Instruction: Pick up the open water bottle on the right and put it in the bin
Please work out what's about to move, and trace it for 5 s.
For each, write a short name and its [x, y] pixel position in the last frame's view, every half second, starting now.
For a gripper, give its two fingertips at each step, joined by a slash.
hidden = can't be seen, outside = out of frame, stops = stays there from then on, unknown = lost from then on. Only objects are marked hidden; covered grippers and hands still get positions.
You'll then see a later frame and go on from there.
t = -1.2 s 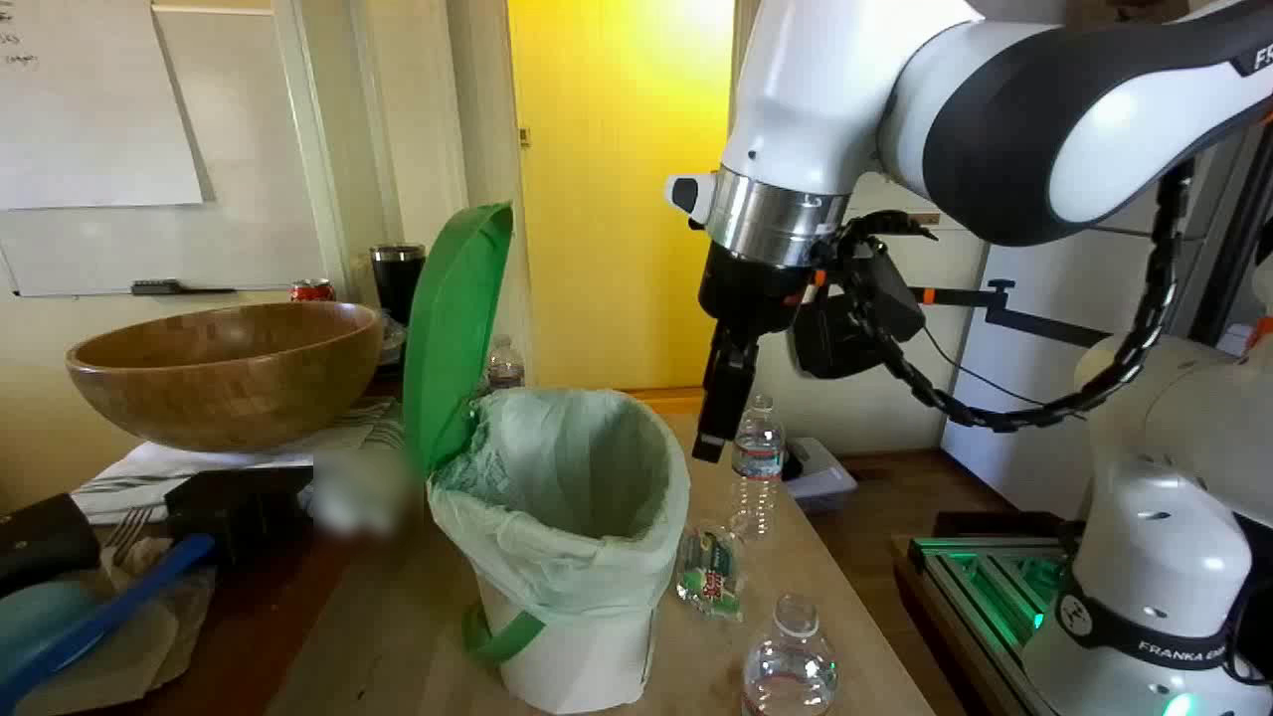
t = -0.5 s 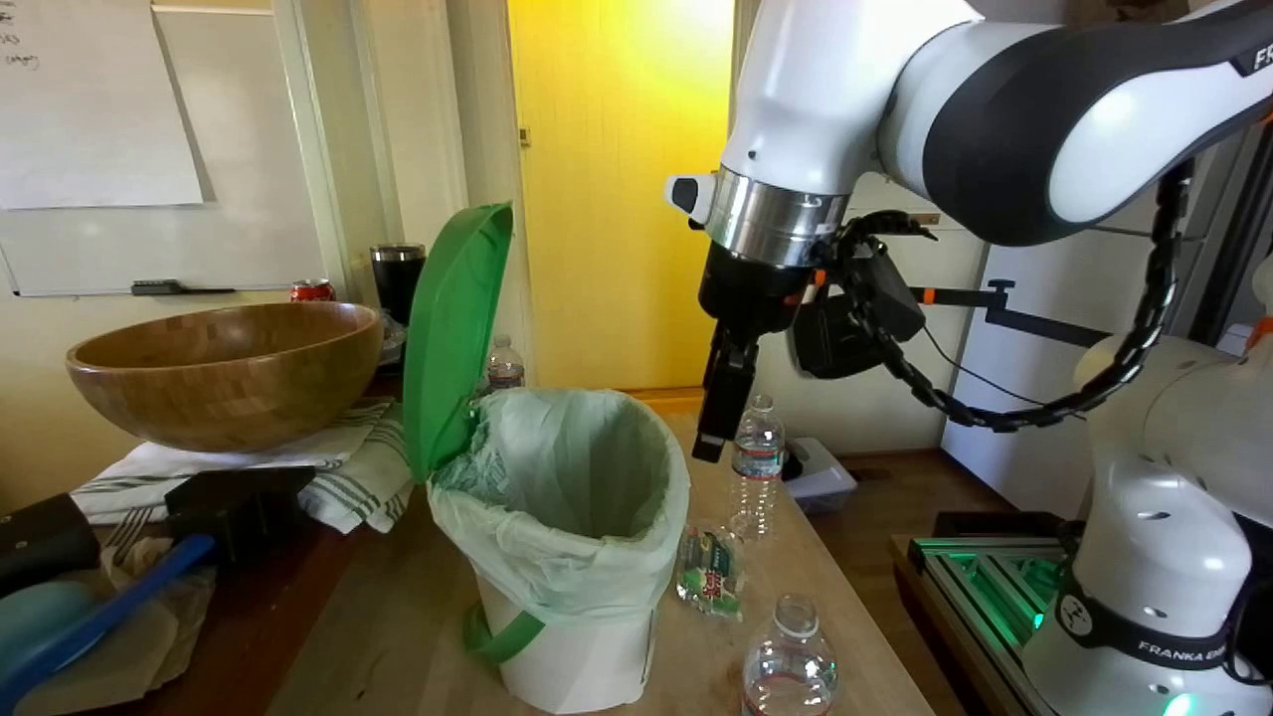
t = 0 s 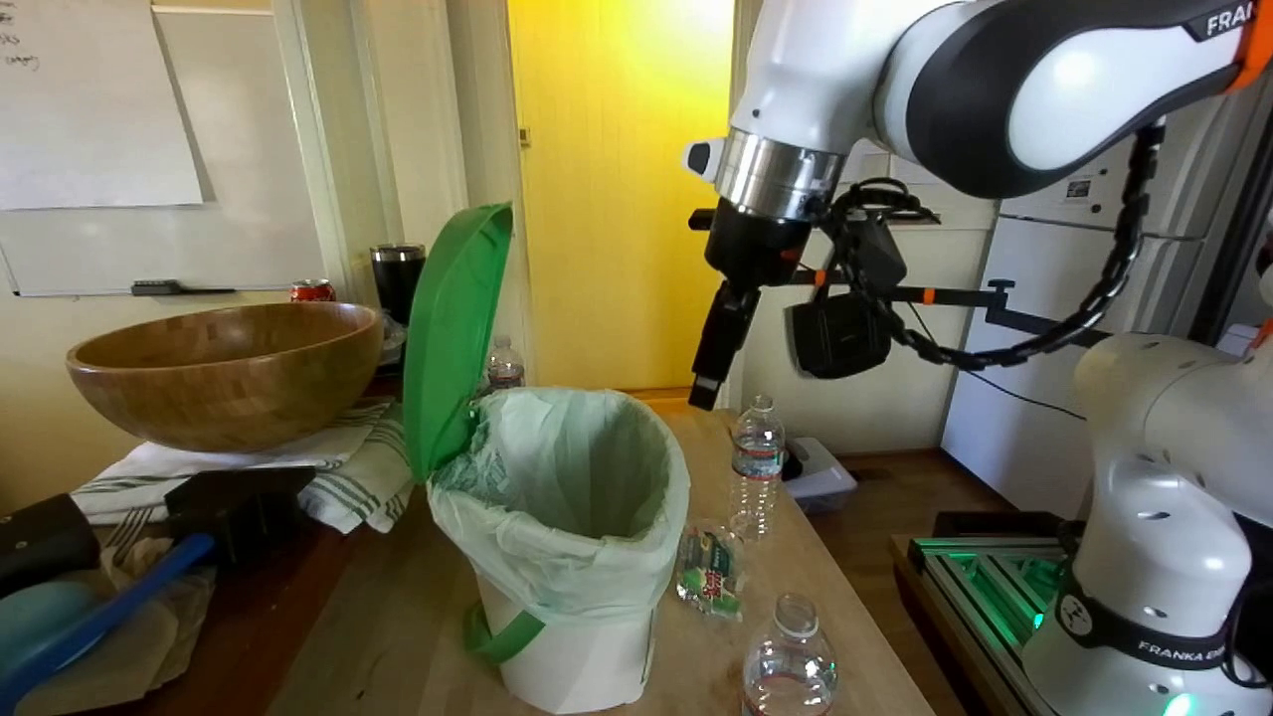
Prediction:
gripper: [718, 359]/[700, 403] [739, 353]/[718, 385] [764, 370]/[744, 396] [783, 369]/[760, 391] [789, 376]/[766, 396] [775, 378]/[751, 399] [774, 395]/[751, 419] [767, 414]/[757, 426] [770, 407]/[753, 426] [768, 409]/[753, 426] [761, 413]/[753, 423]

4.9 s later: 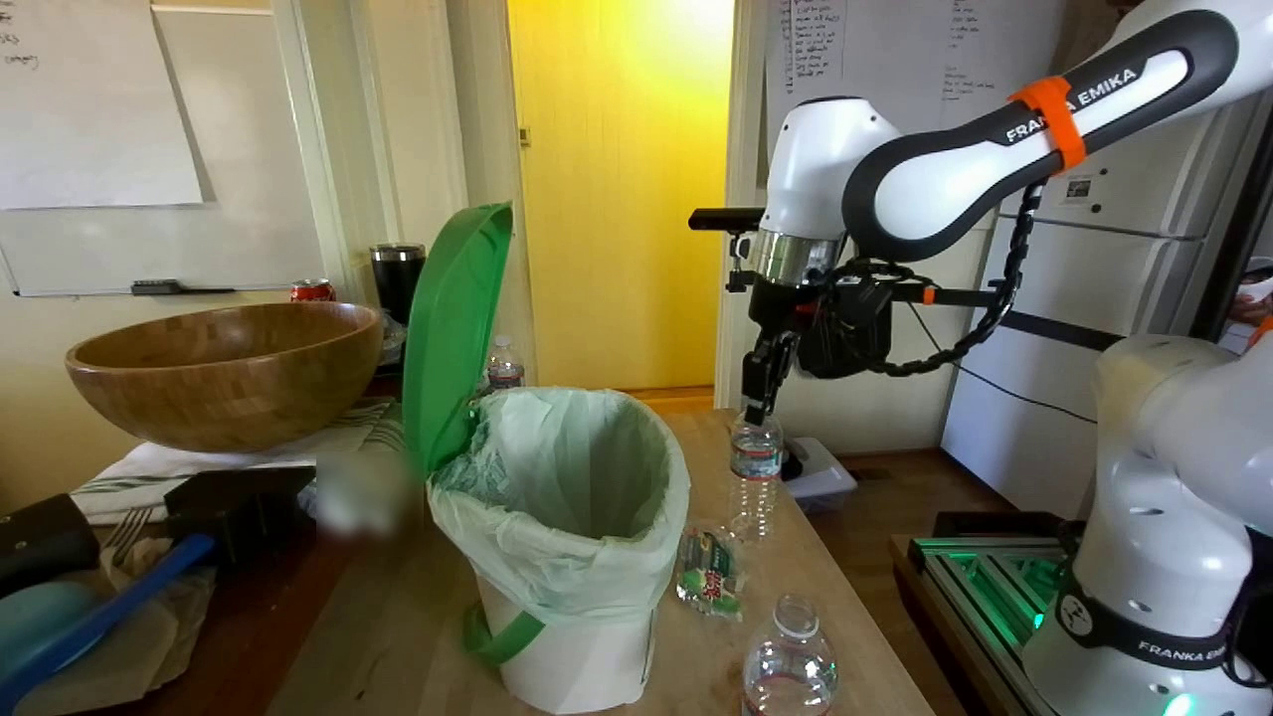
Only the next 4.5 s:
clear plastic water bottle: [754, 471] [748, 465] [747, 433] [729, 377] [696, 320] [639, 314] [603, 346] [585, 392] [607, 517] [611, 519]
gripper: [762, 413]/[753, 423] [759, 412]/[752, 422] [756, 378]/[749, 389] [758, 310]/[752, 321] [732, 254]/[727, 263] [679, 242]/[676, 251] [639, 276]/[635, 285] [617, 307]/[613, 316] [616, 309]/[604, 330] [620, 302]/[607, 326]

